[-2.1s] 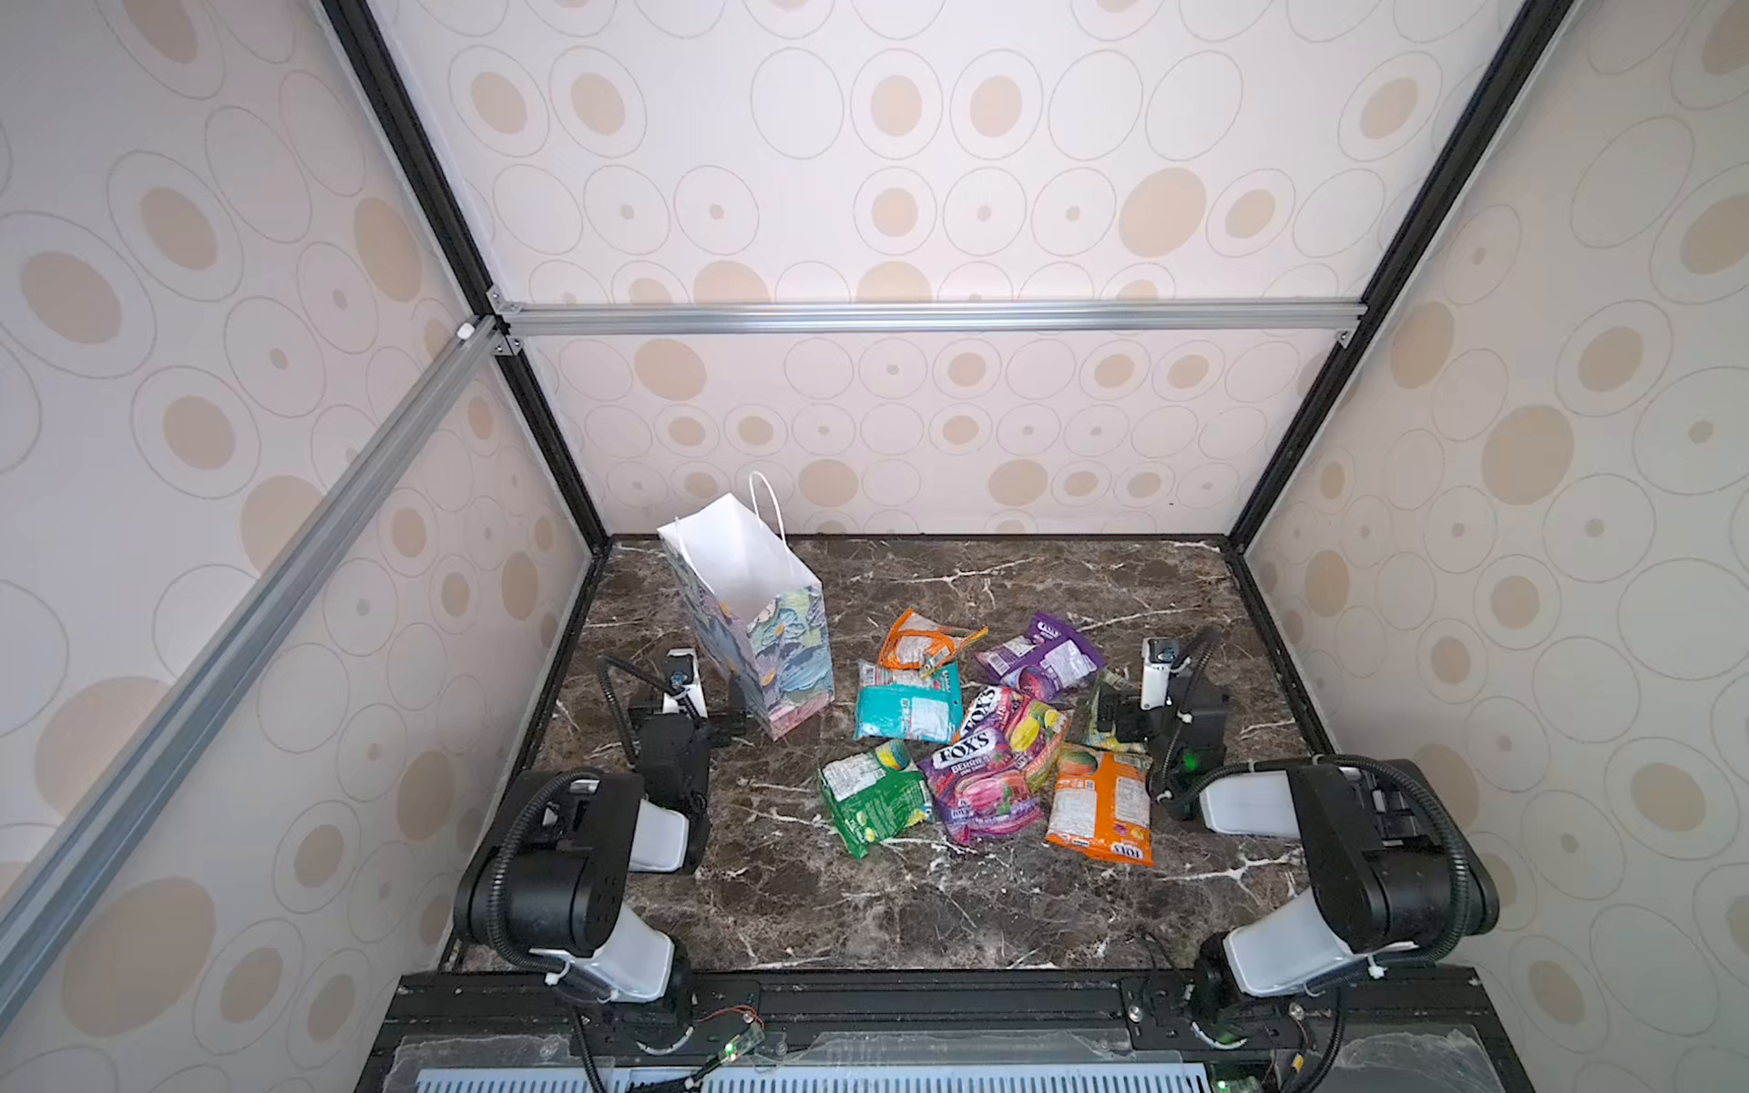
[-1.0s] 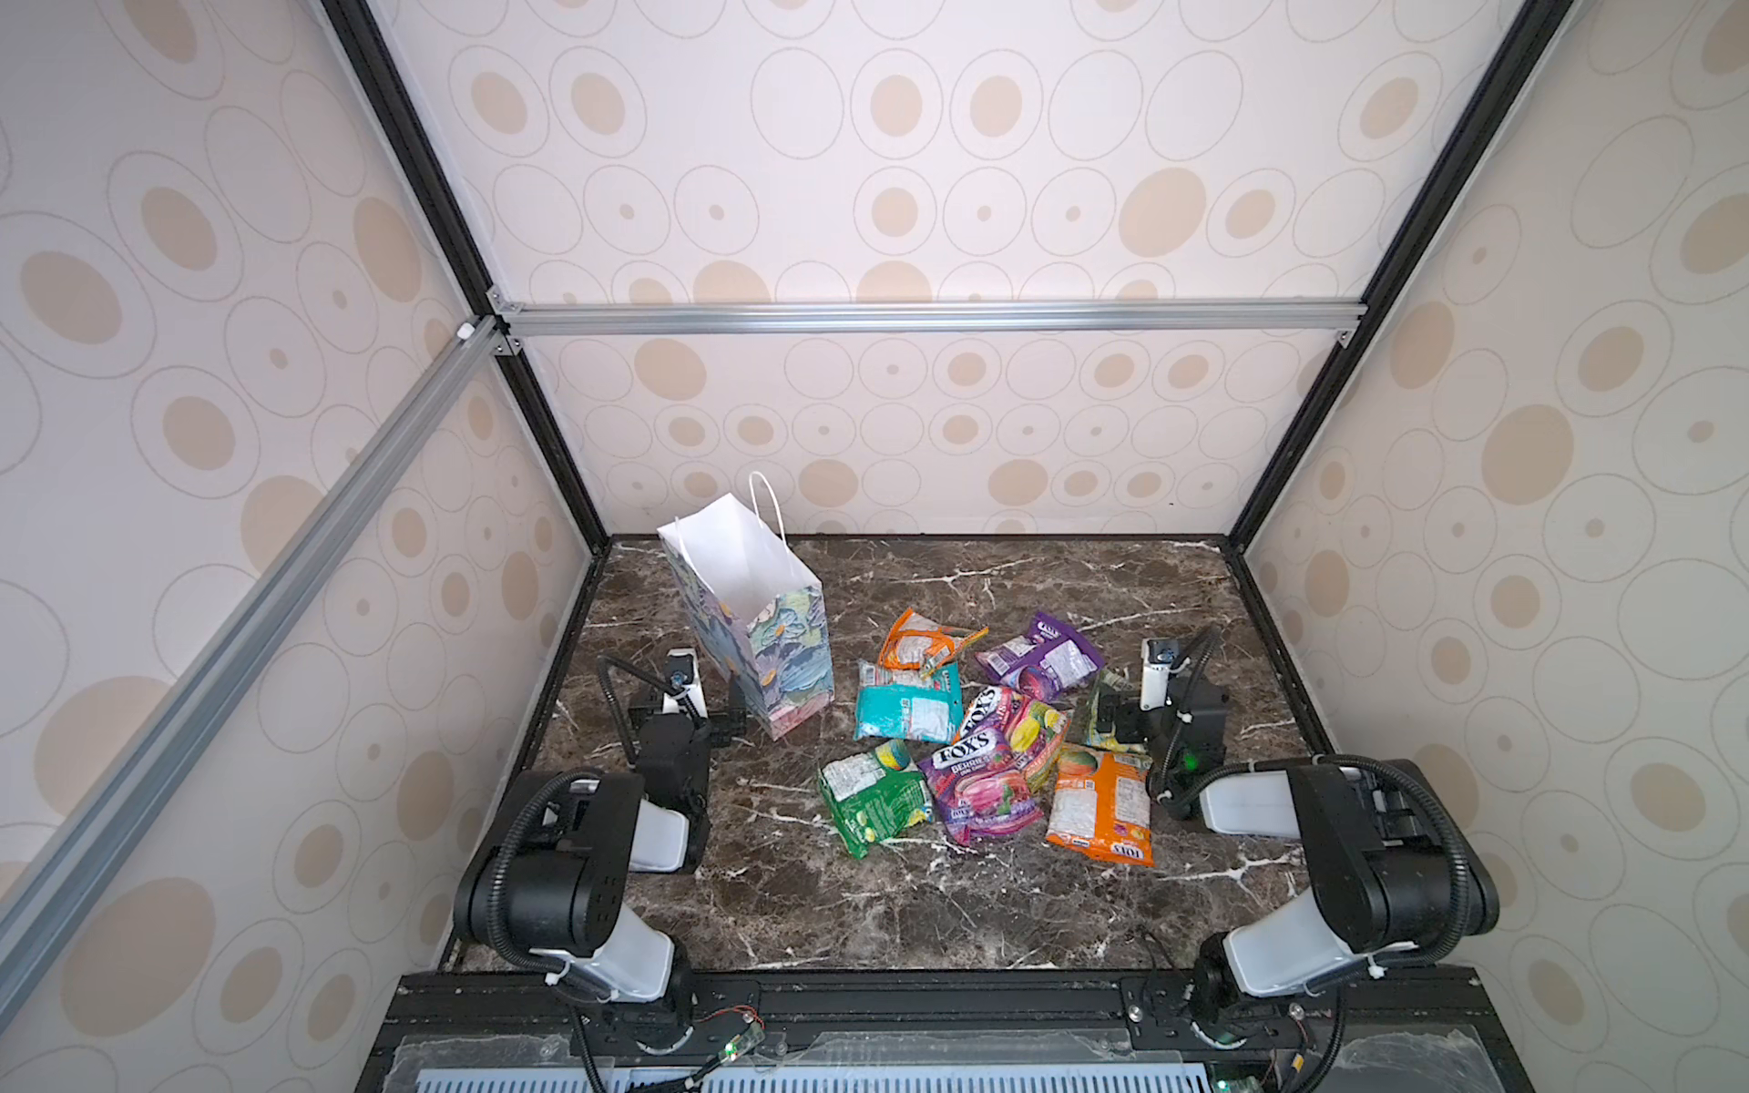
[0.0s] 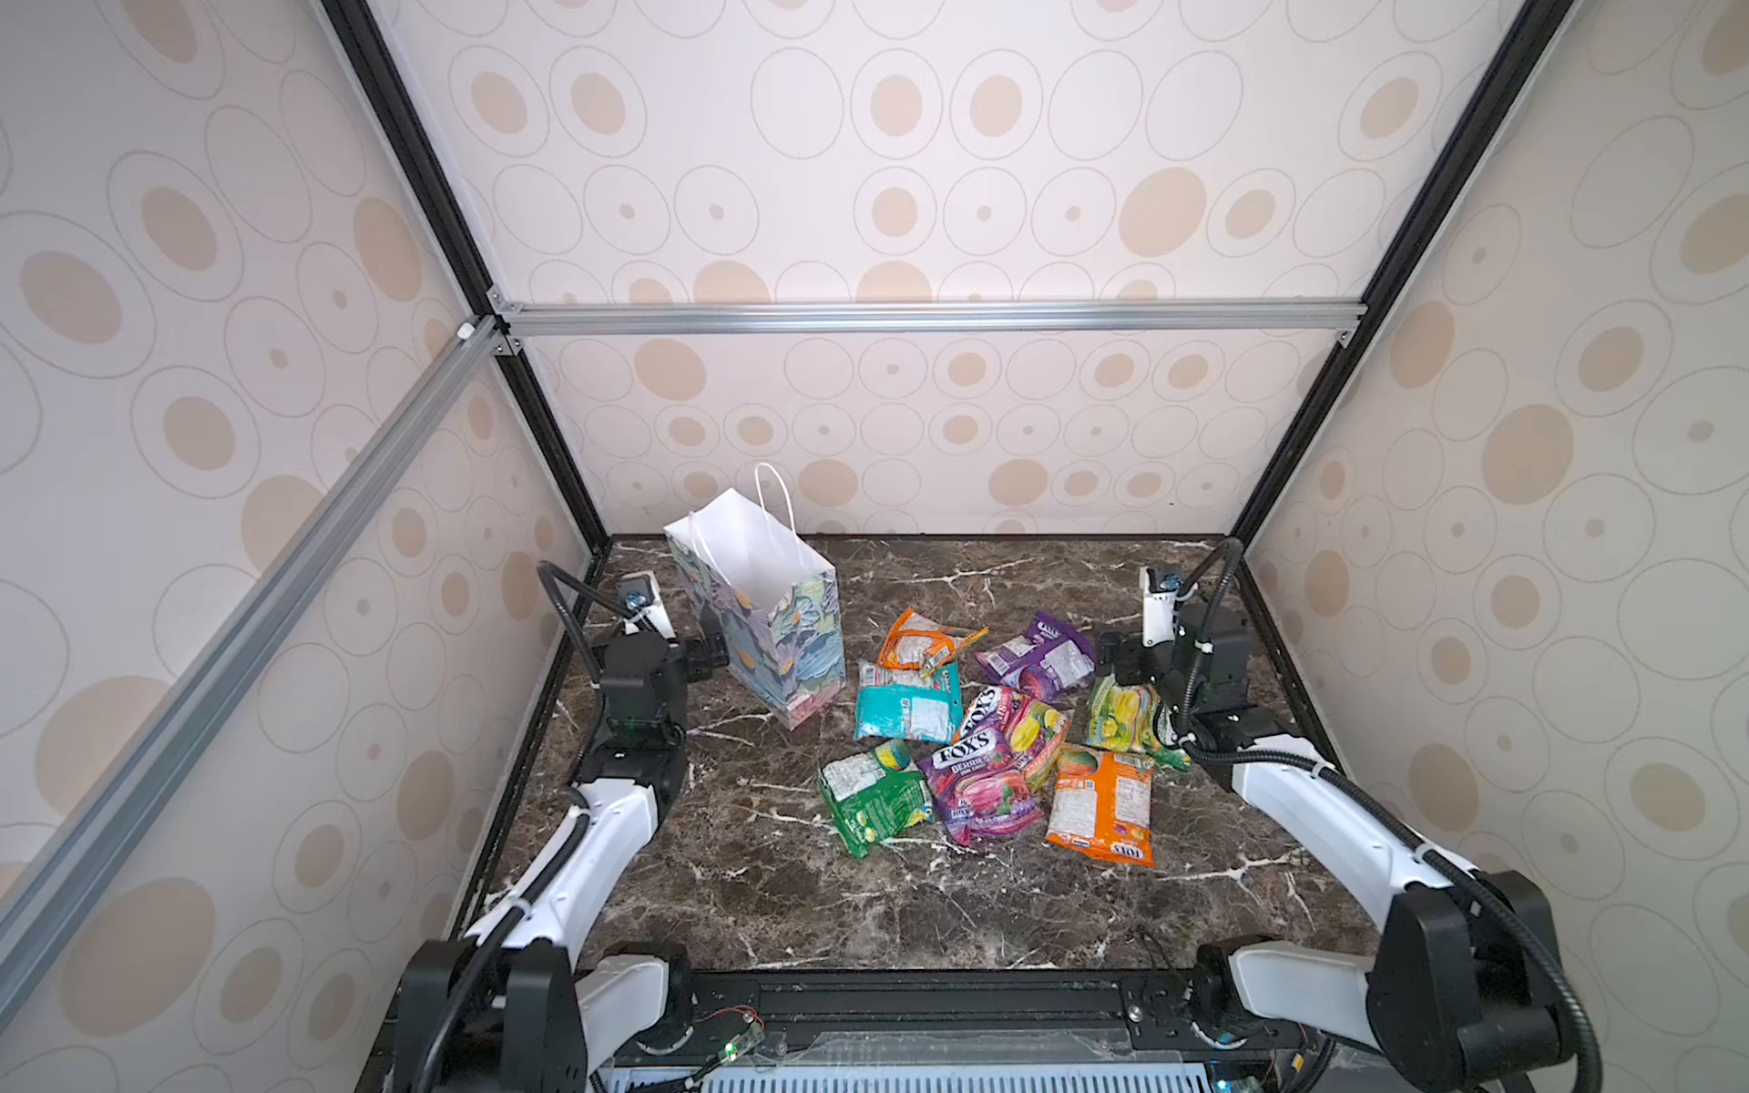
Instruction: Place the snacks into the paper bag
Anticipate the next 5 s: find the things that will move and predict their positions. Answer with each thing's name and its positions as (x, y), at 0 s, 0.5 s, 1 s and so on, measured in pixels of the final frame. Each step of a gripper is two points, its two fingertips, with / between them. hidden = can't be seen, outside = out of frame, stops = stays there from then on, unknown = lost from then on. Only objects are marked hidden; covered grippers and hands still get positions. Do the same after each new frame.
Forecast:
patterned paper bag: (760, 607) (760, 607) (760, 608) (760, 609) (753, 612) (729, 622) (728, 629) (766, 634) (753, 630) (740, 644) (756, 656)
left gripper: (716, 642)/(730, 659) (717, 549)/(732, 597) (730, 520)/(740, 575) (723, 526)/(732, 576) (706, 531)/(718, 579) (695, 524)/(705, 578) (722, 551)/(721, 604) (721, 573)/(717, 618) (715, 538)/(715, 589) (726, 545)/(722, 598) (747, 565)/(733, 616)
right gripper: (1101, 642)/(1099, 669) (986, 636)/(996, 680) (879, 607)/(902, 652) (807, 567)/(835, 612) (804, 553)/(836, 598) (853, 607)/(880, 648) (910, 661)/(936, 702) (938, 659)/(958, 702) (931, 660)/(947, 701) stops

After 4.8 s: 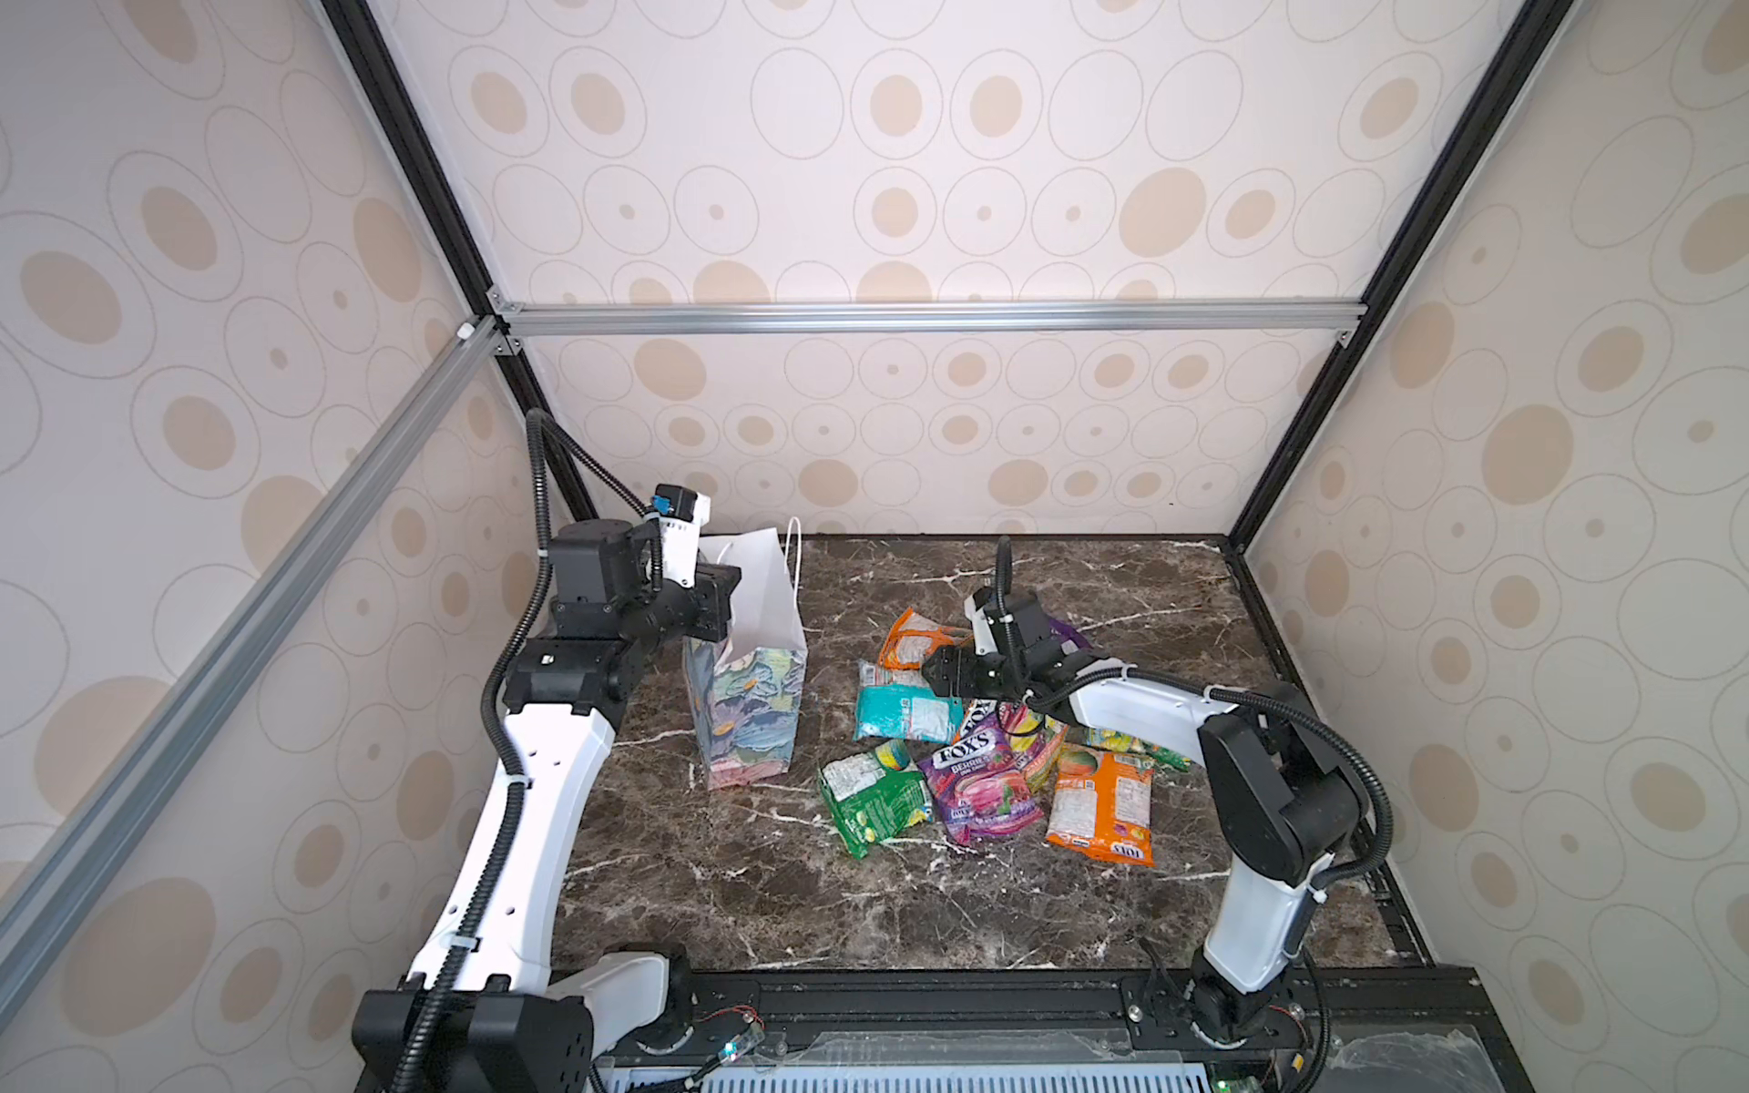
patterned paper bag: (743, 659) (776, 653) stops
orange and yellow candy packet: (926, 648) (926, 648) (926, 648) (931, 646) (937, 645) (940, 592) (940, 536) (901, 483) (817, 481) (815, 524) (814, 557)
right gripper: (924, 656)/(937, 694) (924, 659)/(935, 697) (919, 651)/(932, 687) (934, 650)/(940, 678) (946, 645)/(948, 661) (950, 589)/(953, 605) (954, 527)/(957, 544) (913, 468)/(918, 485) (825, 459)/(831, 475) (821, 504)/(827, 518) (818, 538)/(825, 552)

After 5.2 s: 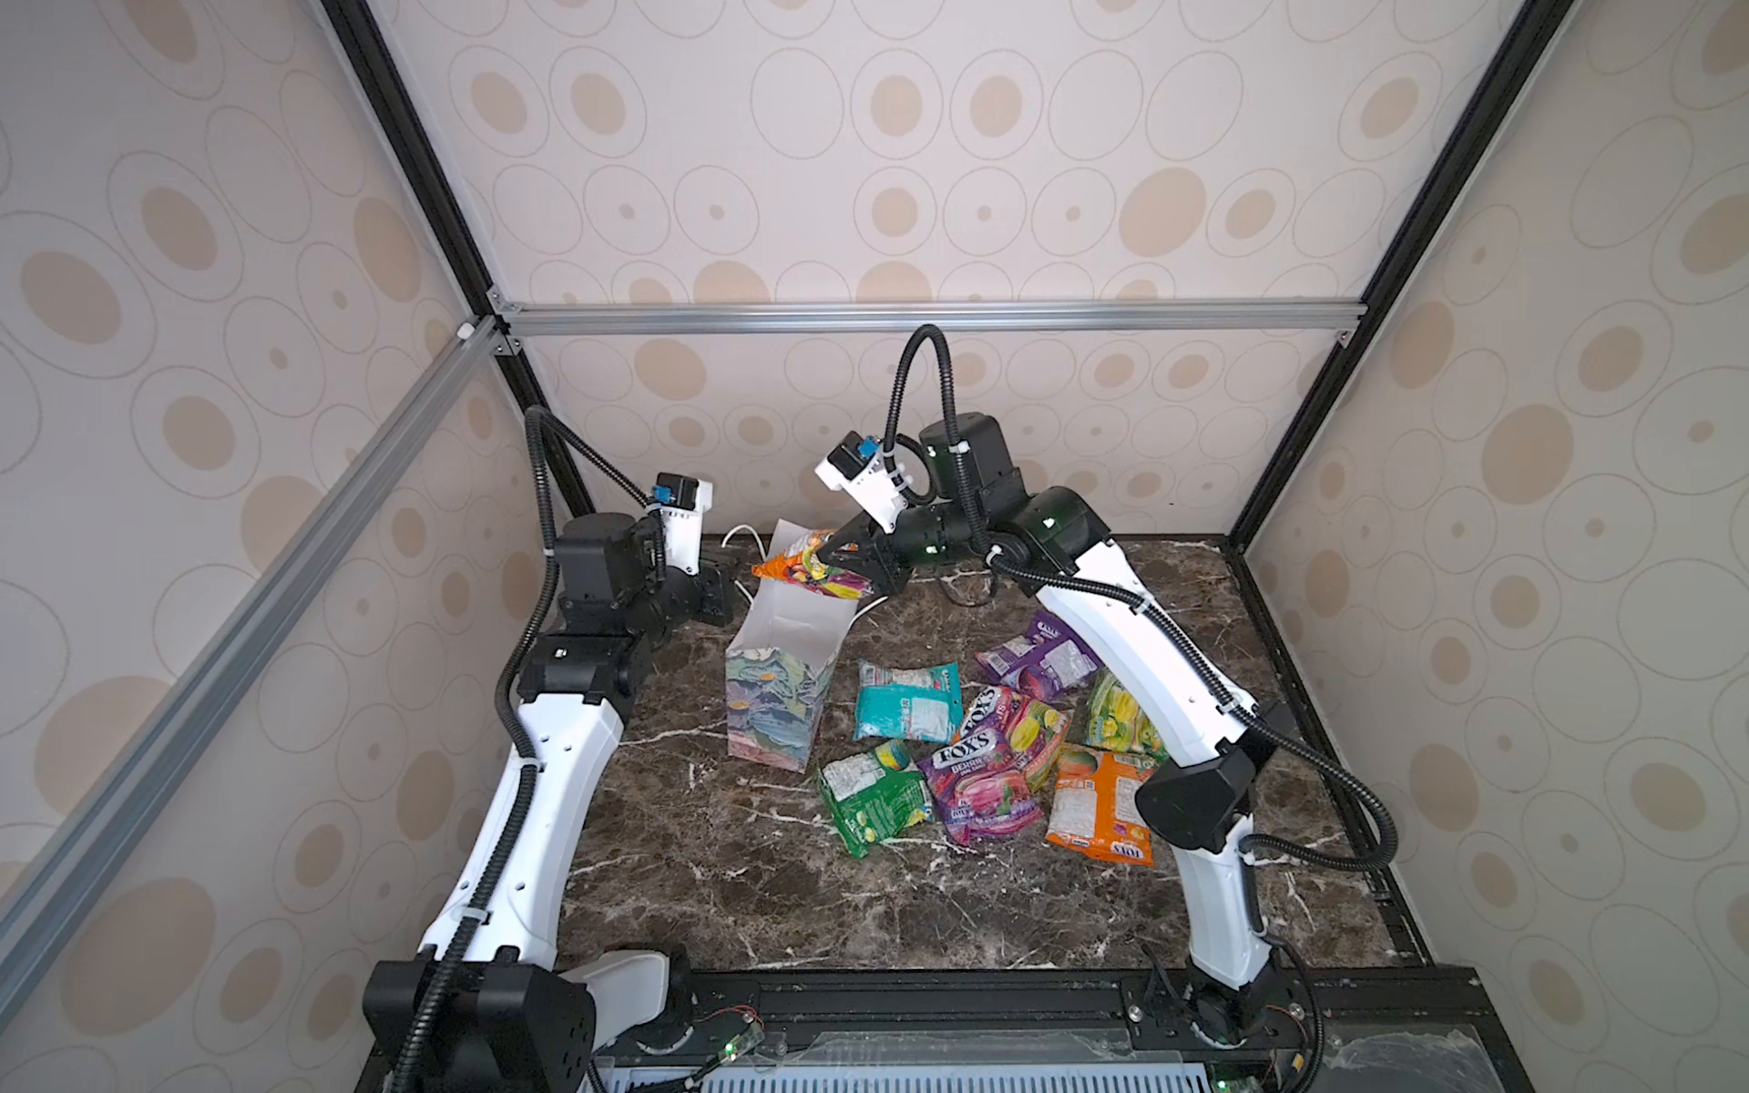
orange and yellow candy packet: (814, 568) (801, 603) (792, 623) hidden hidden hidden hidden hidden hidden hidden hidden
right gripper: (817, 549)/(825, 563) (807, 585)/(815, 599) (796, 613)/(810, 630) (790, 624)/(817, 646) (824, 651)/(858, 675) (894, 712)/(925, 740) (907, 762)/(935, 792) (897, 779)/(922, 810) (889, 776)/(914, 809) stops

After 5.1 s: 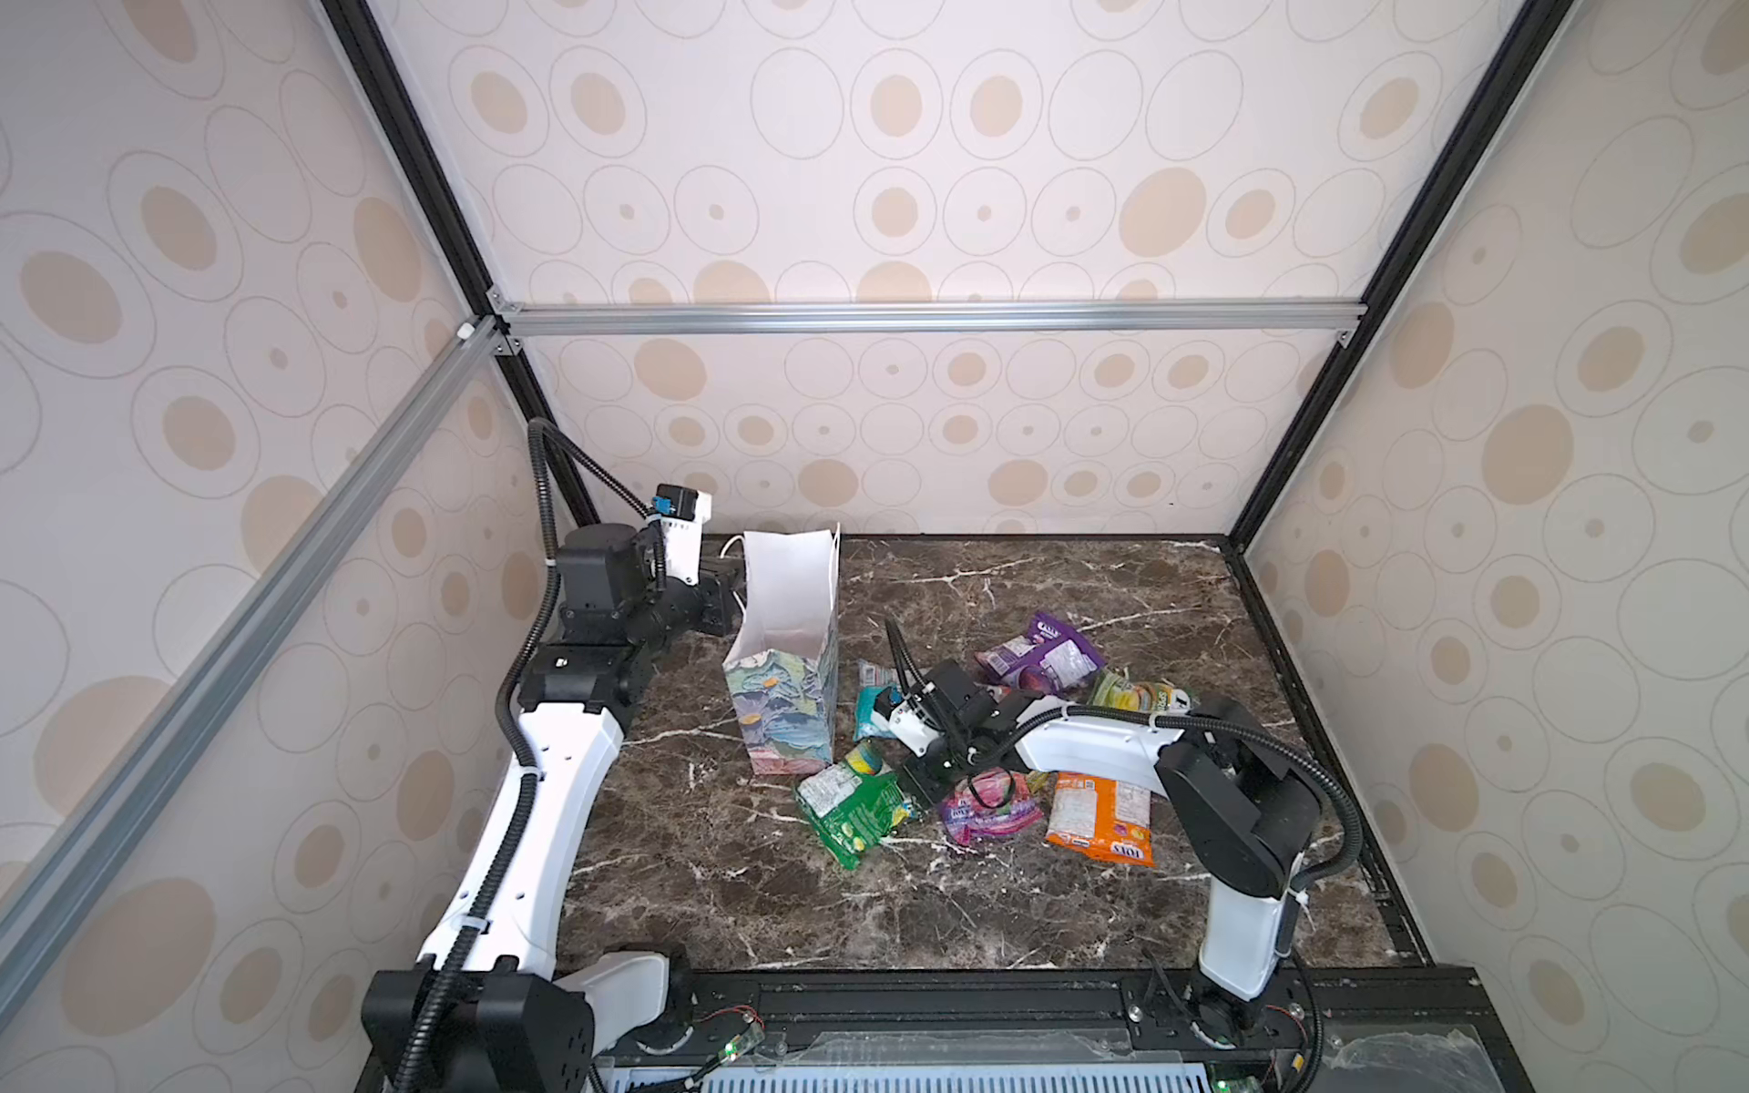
green snack packet: (855, 803) (855, 803) (855, 803) (850, 806) (852, 804) (865, 793) (885, 765) (894, 724) (883, 680) (858, 611) (813, 567)
right gripper: (885, 771)/(907, 803) (891, 765)/(915, 801) (877, 776)/(899, 812) (877, 776)/(894, 803) (883, 779)/(893, 793) (897, 766)/(906, 779) (914, 740)/(922, 753) (918, 708)/(926, 721) (907, 664)/(915, 678) (887, 594)/(895, 608) (837, 555)/(845, 569)

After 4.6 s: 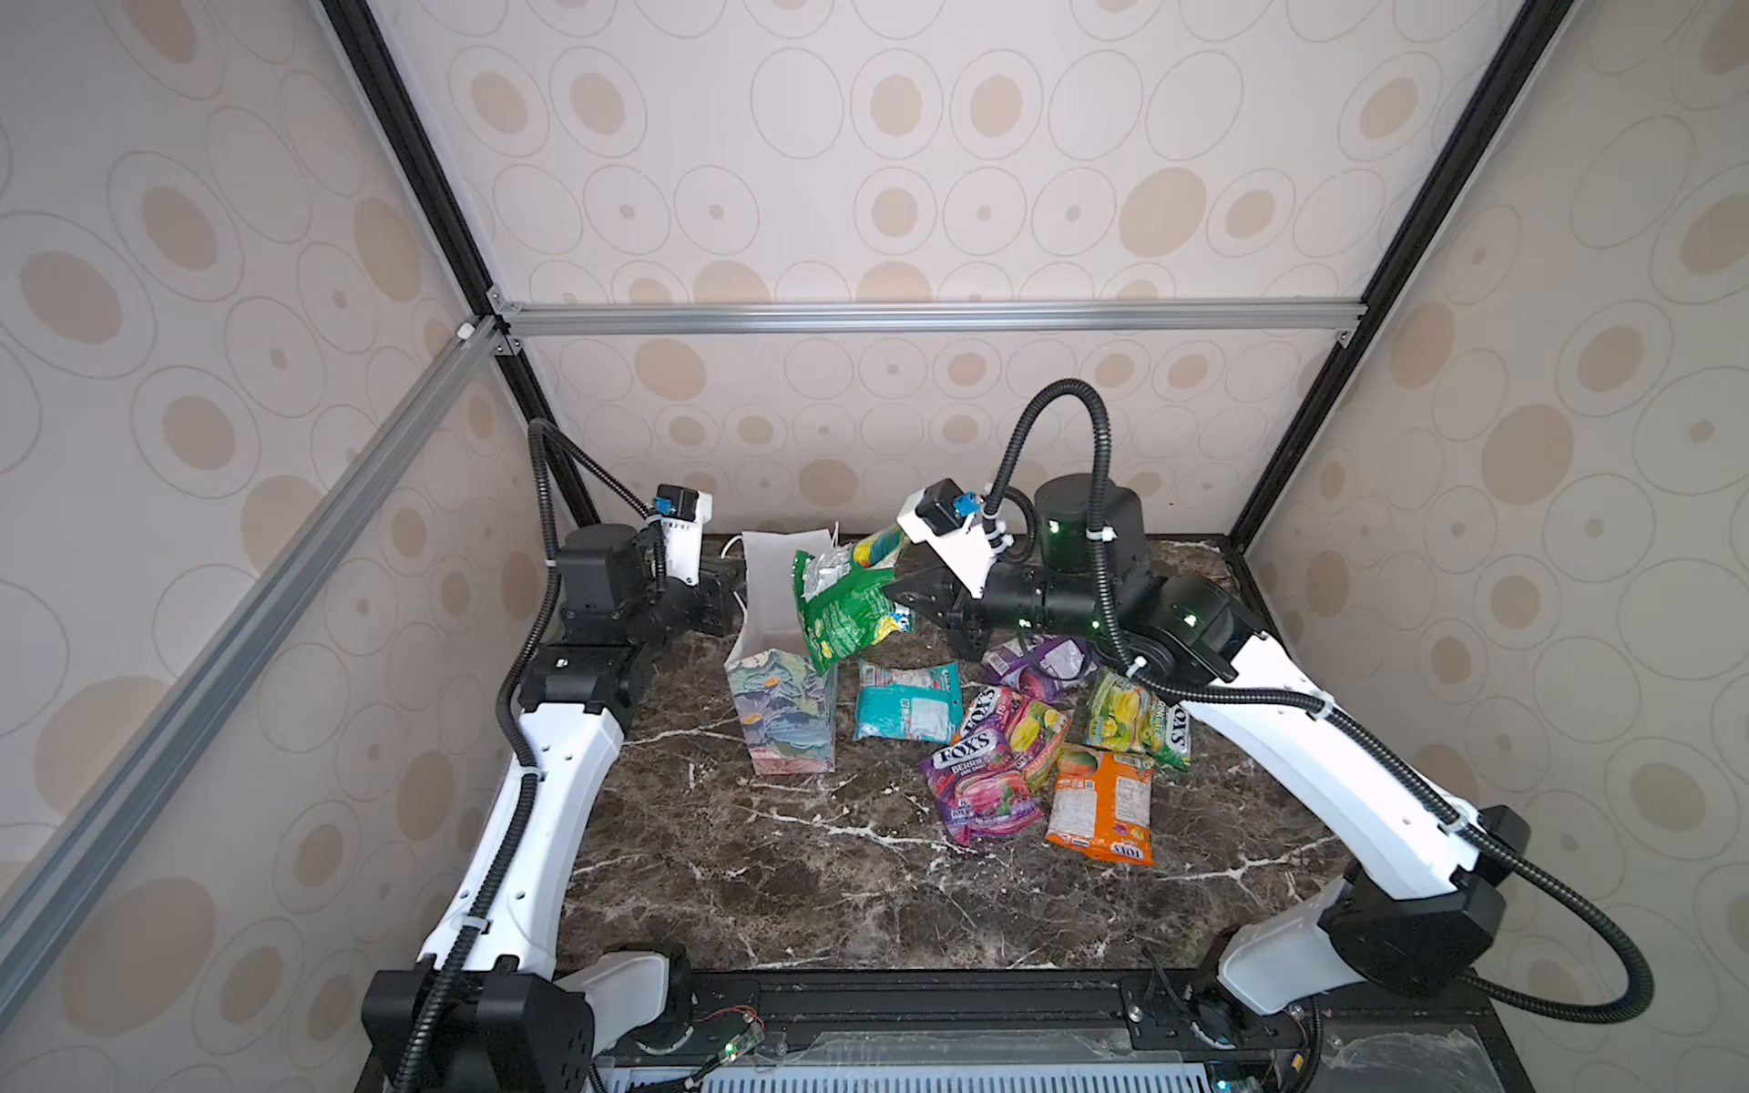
green snack packet: (853, 596) (803, 560) (802, 583) (801, 601) hidden (782, 650) stops
right gripper: (883, 579)/(891, 593) (825, 549)/(834, 563) (819, 578)/(829, 592) (810, 601)/(827, 619) (815, 610)/(855, 649) (926, 669)/(965, 713) (981, 749)/(1011, 787) (989, 730)/(1011, 771) (982, 735)/(1003, 774) stops

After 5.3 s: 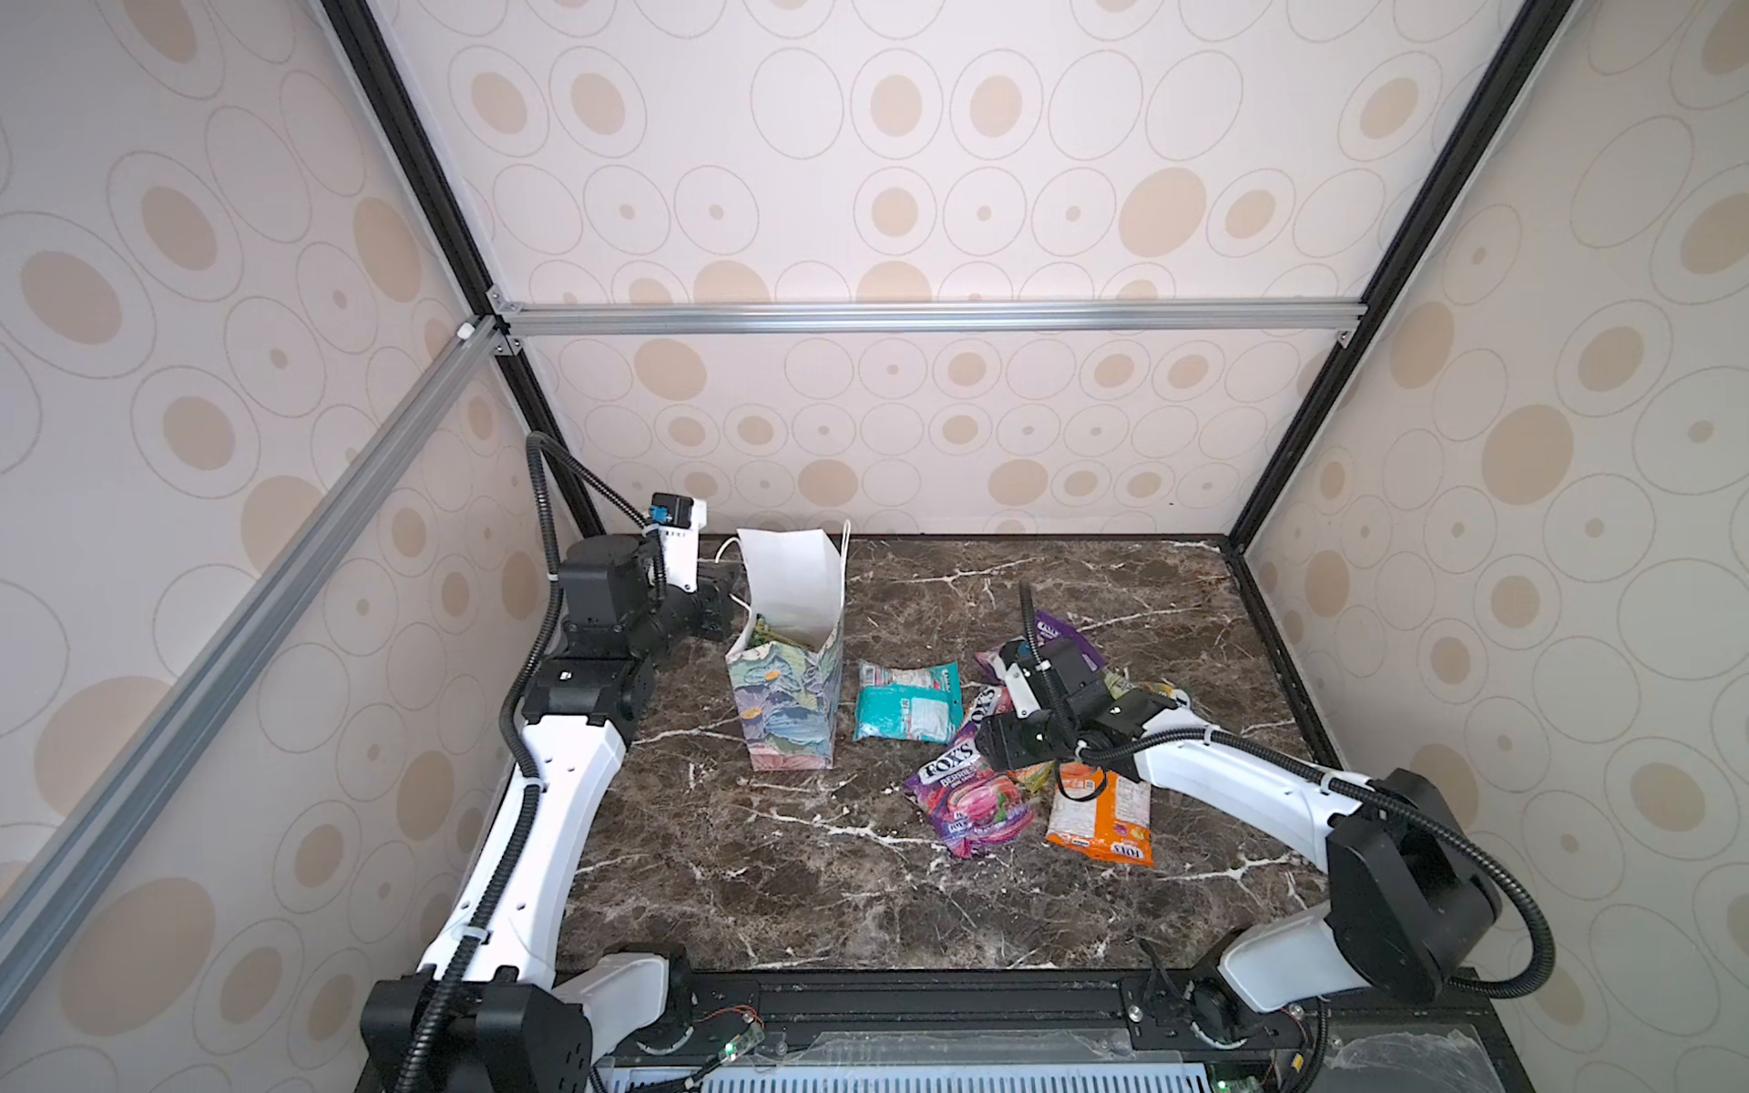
purple and pink Fox's candy packet: (967, 795) (967, 798) (967, 793) (964, 794) (958, 792) (954, 785) (966, 767) (953, 715) (887, 628) (809, 566) (760, 527)
right gripper: (976, 732)/(995, 771) (959, 732)/(976, 771) (954, 737)/(971, 767) (958, 745)/(977, 779) (947, 752)/(961, 780) (948, 754)/(958, 770) (957, 734)/(965, 749) (943, 684)/(952, 697) (889, 601)/(897, 614) (820, 538)/(828, 552) (765, 500)/(773, 514)

